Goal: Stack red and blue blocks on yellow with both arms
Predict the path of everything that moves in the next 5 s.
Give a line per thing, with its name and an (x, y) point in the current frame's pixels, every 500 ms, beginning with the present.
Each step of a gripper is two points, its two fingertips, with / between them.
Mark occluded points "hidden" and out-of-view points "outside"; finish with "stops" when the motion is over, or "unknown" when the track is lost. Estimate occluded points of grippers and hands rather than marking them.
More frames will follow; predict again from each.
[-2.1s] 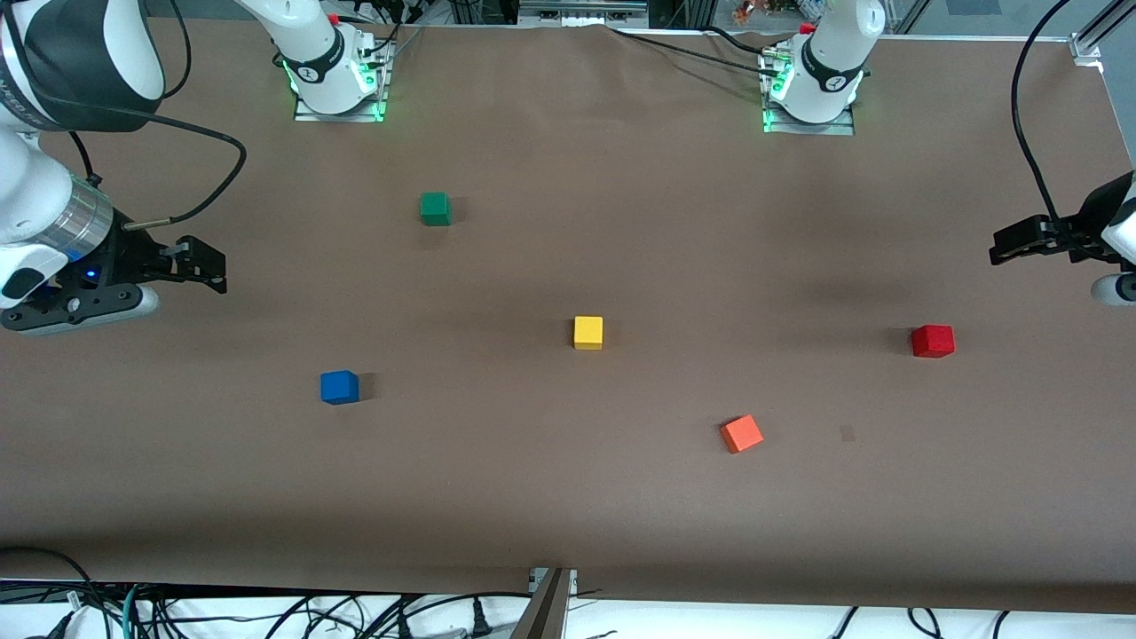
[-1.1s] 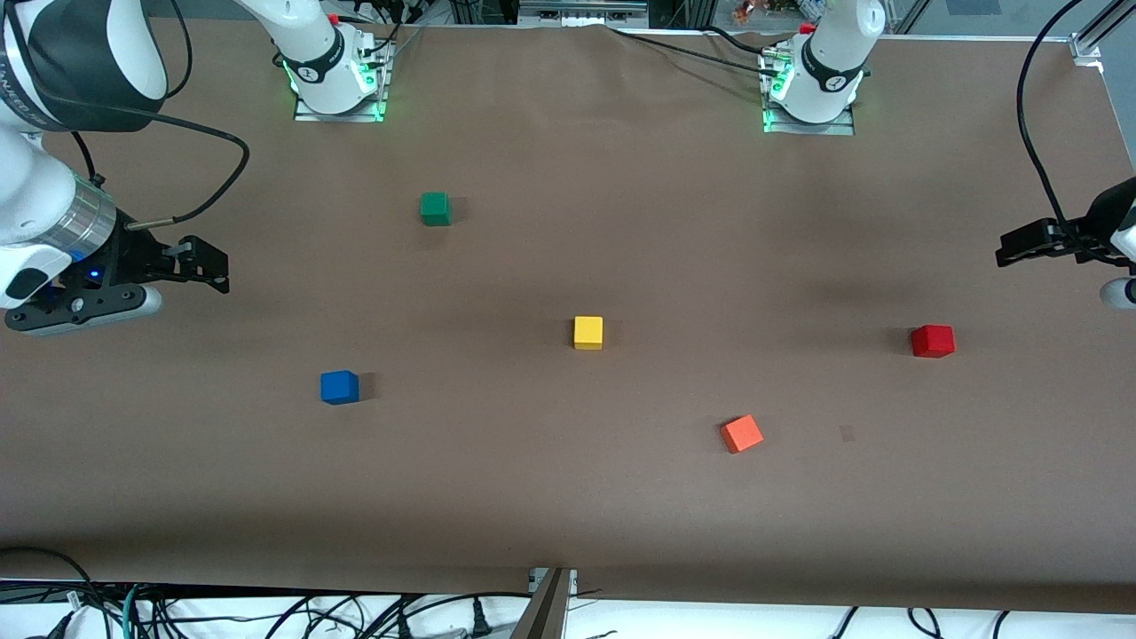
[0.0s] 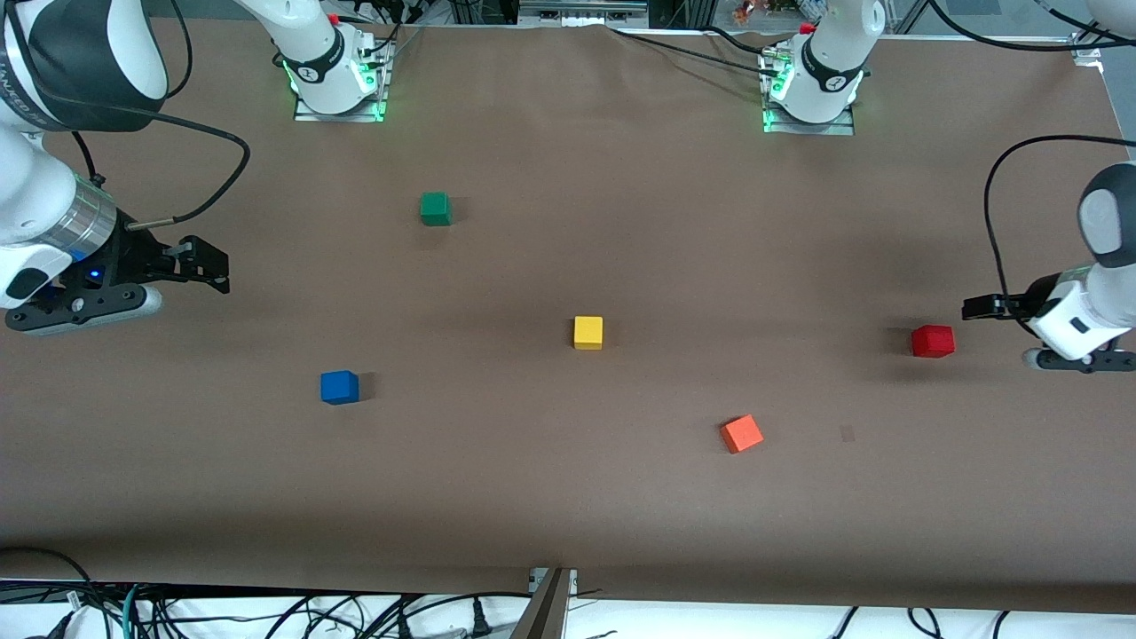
red block: (934, 341) (934, 341) (934, 341) (934, 343) (916, 346) (853, 353) (728, 335) (650, 319) (612, 309) (595, 312) (592, 317)
robot's left gripper: (966, 315)/(1023, 316) (931, 315)/(980, 318) (913, 327)/(961, 332) (908, 332)/(951, 338) (922, 340)/(951, 345) (860, 352)/(889, 355) (708, 325)/(738, 324) (612, 304)/(642, 304) (590, 301)/(619, 303) (578, 308)/(606, 310) (574, 311)/(602, 313)
robot's right gripper: (155, 303)/(224, 289) (154, 303)/(224, 289) (152, 303)/(221, 290) (150, 304)/(219, 291) (147, 304)/(217, 291) (147, 306)/(215, 294) (146, 310)/(215, 298) (174, 318)/(243, 303) (202, 349)/(265, 335) (245, 393)/(301, 380) (296, 413)/(345, 402)

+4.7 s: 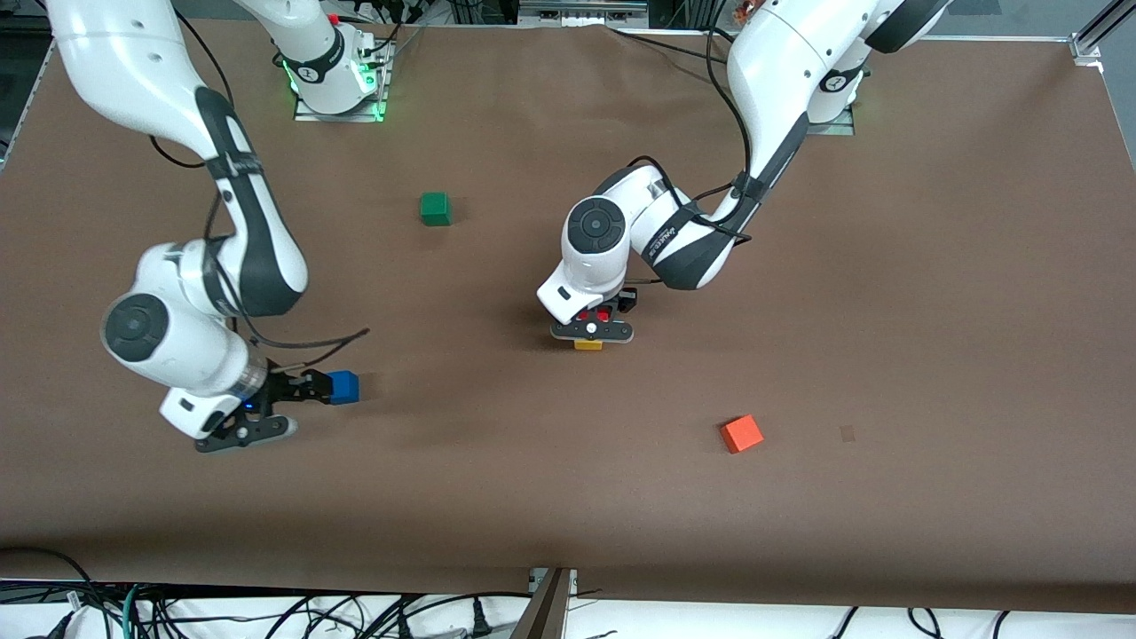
blue block: (339, 387) (339, 387) (339, 387) (339, 387) (354, 380) (389, 364) (449, 337) (485, 319) hidden hidden hidden
robot's left gripper: (578, 310)/(606, 311) (571, 312)/(599, 314) (573, 316)/(603, 317) (575, 322)/(624, 323) (645, 351)/(703, 341) (789, 393)/(854, 379) (941, 368)/(1010, 352) (976, 345)/(1046, 329) (967, 337)/(1037, 325) (949, 289)/(1021, 281) (954, 262)/(1024, 252)
robot's right gripper: (271, 411)/(324, 399) (302, 416)/(350, 407) (321, 407)/(362, 401) (329, 406)/(355, 402) (338, 405)/(365, 400) (376, 389)/(405, 386) (431, 360)/(460, 358) (491, 327)/(520, 326) (537, 301)/(567, 302) (558, 290)/(588, 291) (567, 305)/(596, 305)

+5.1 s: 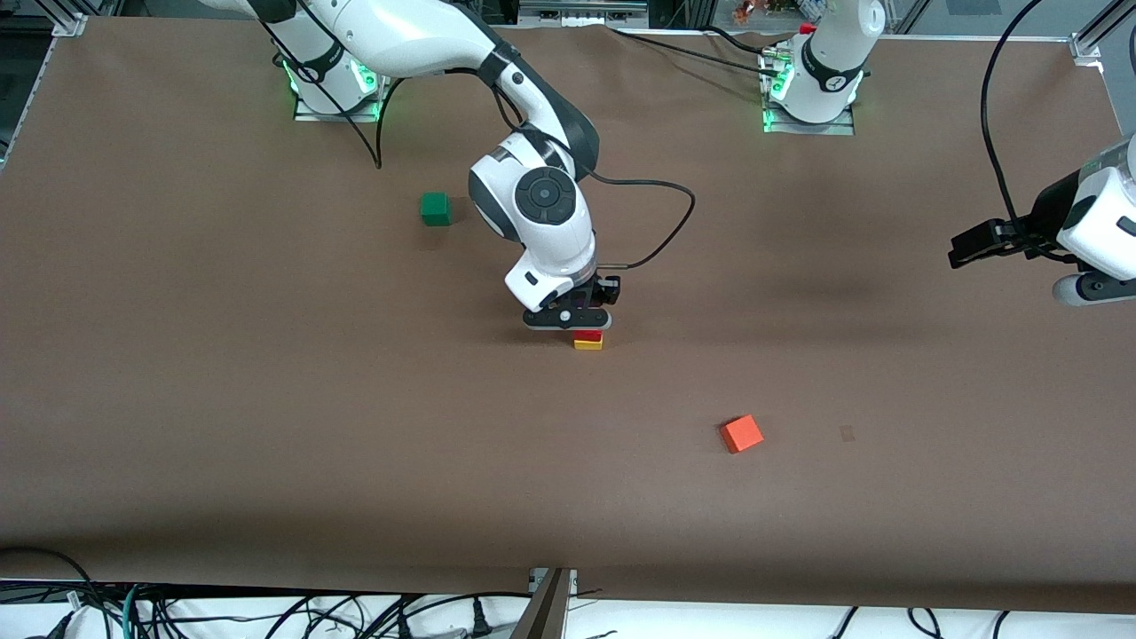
robot's right gripper: (568, 306)/(597, 306) (570, 313)/(599, 312) (575, 321)/(604, 320) (573, 323)/(602, 322) (576, 331)/(606, 330) (580, 348)/(610, 347) (582, 349)/(611, 349) (577, 345)/(606, 345) (575, 344)/(607, 344) (564, 340)/(615, 339) (552, 326)/(607, 326)

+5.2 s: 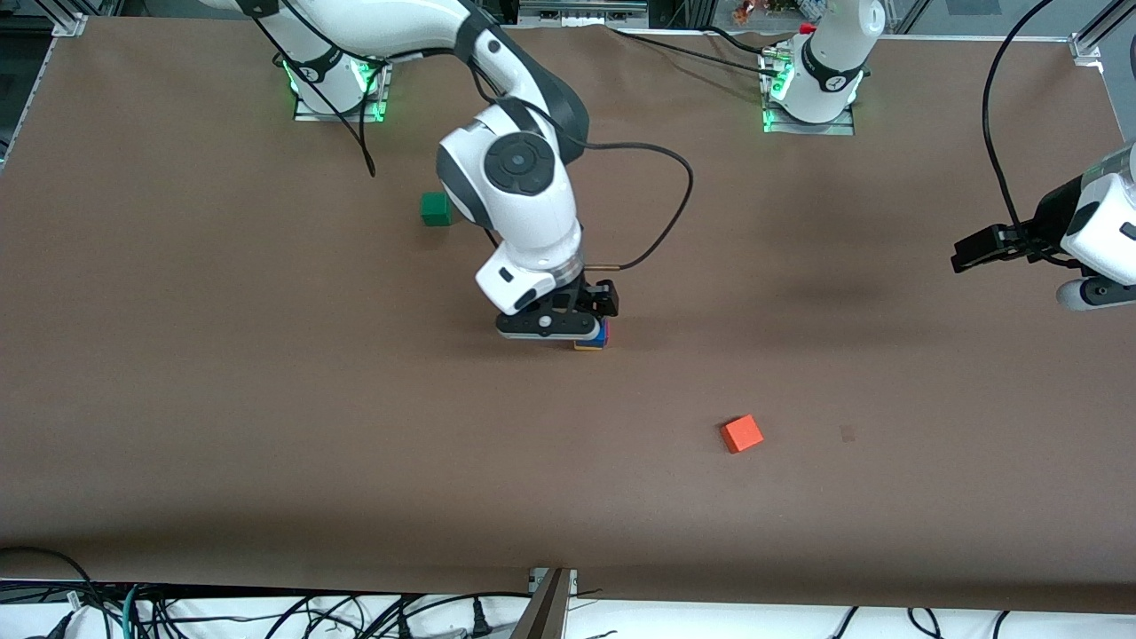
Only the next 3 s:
robot's right gripper: (539, 321)/(595, 322) (451, 313)/(514, 316) (333, 272)/(402, 275) (270, 274)/(335, 273) (252, 266)/(315, 263) (241, 282)/(301, 278) (231, 265)/(291, 258)

